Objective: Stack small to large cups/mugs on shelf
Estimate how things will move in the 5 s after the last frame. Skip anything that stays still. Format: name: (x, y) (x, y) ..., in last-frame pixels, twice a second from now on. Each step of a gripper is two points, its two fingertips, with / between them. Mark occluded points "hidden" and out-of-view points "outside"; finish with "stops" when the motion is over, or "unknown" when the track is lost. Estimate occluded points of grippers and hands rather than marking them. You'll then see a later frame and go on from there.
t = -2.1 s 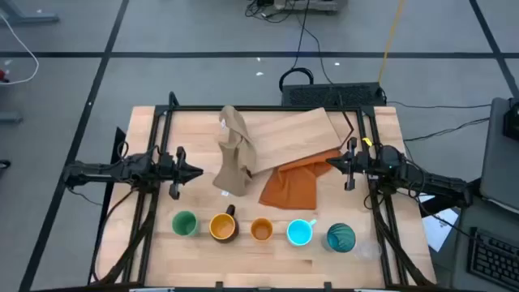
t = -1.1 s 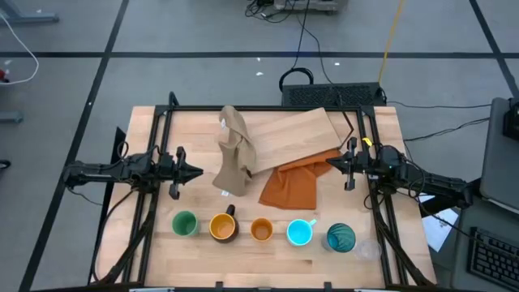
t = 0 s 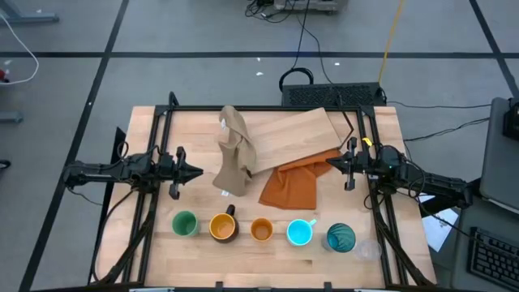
robot's right gripper: (325, 163)/(325, 163) (325, 163)/(325, 163) (325, 163)/(325, 163) (325, 163)/(325, 163) (325, 161)/(325, 161) (326, 160)/(326, 160) (324, 161)/(324, 161) (324, 164)/(324, 164) (336, 164)/(333, 158) (336, 183)/(331, 170) (348, 184)/(343, 174)

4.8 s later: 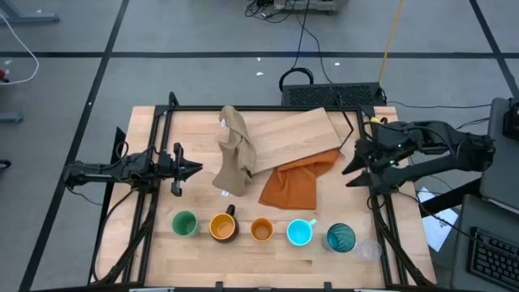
robot's right gripper: (347, 186)/(344, 176) (353, 188)/(343, 174) (358, 210)/(350, 195) (350, 221)/(346, 208) (361, 226)/(362, 217) (351, 237)/(353, 227) (348, 231)/(351, 222) (346, 227)/(348, 218) (342, 227)/(343, 218) (342, 228)/(344, 218) (343, 236)/(344, 227)

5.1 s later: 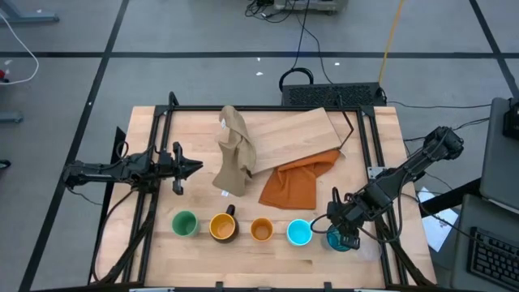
tall teal translucent tumbler: (338, 238) (340, 237) (343, 236) (346, 223) (325, 195) (302, 178) (298, 164) (301, 141) (302, 139) (304, 136) (307, 161)
robot's right gripper: (343, 236)/(344, 227) (341, 229)/(342, 228) (342, 226)/(342, 226) (351, 209)/(351, 209) (336, 182)/(336, 181) (311, 167)/(311, 167) (315, 151)/(315, 151) (312, 143)/(312, 143) (314, 140)/(314, 140) (325, 130)/(325, 130) (328, 147)/(328, 147)

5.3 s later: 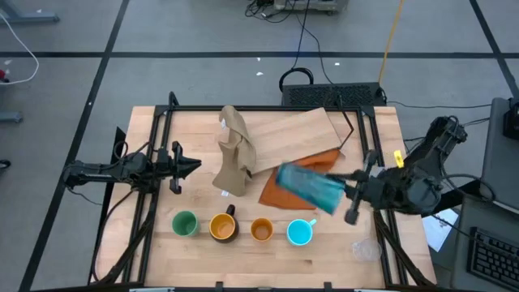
tall teal translucent tumbler: (310, 187) (321, 187) (319, 160) (320, 139) (322, 119) (322, 105) (320, 104) (316, 104) (317, 105) (317, 107) (316, 109)
robot's right gripper: (328, 175)/(328, 175) (333, 172)/(333, 172) (329, 148)/(329, 148) (330, 121)/(330, 121) (330, 109)/(330, 109) (328, 97)/(328, 97) (326, 98)/(326, 98) (321, 98)/(321, 98) (322, 99)/(322, 99) stops

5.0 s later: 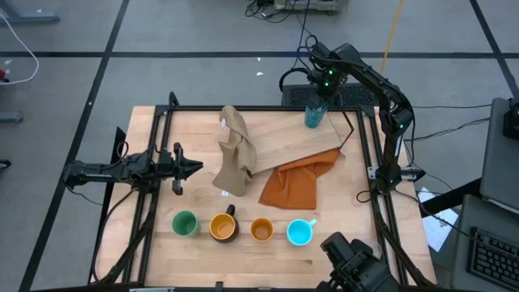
robot's right gripper: (322, 102)/(322, 102) (322, 103)/(323, 102) (321, 104)/(325, 101) (321, 104)/(326, 100) (321, 94)/(326, 90) (326, 85)/(330, 81) (338, 101)/(340, 92) (360, 131)/(361, 122) (356, 152)/(355, 144) (336, 161)/(335, 153) (331, 183)/(328, 174)

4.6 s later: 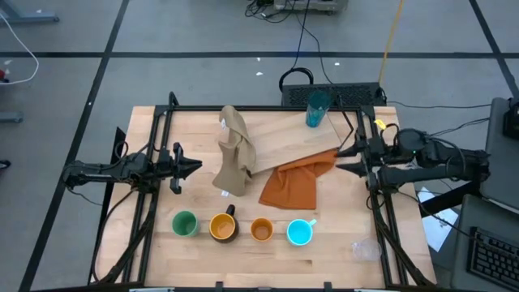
robot's left gripper: (202, 162)/(202, 165) (202, 162)/(202, 165) (199, 164)/(199, 166) (188, 174)/(187, 177) (207, 192)/(205, 195) (201, 194)/(199, 204) (180, 209)/(183, 217) (179, 215)/(181, 221) (184, 210)/(187, 215) (185, 204)/(190, 213) (182, 204)/(186, 214)
robot's right gripper: (335, 166)/(334, 157) (331, 185)/(328, 175) (323, 192)/(319, 184) stops

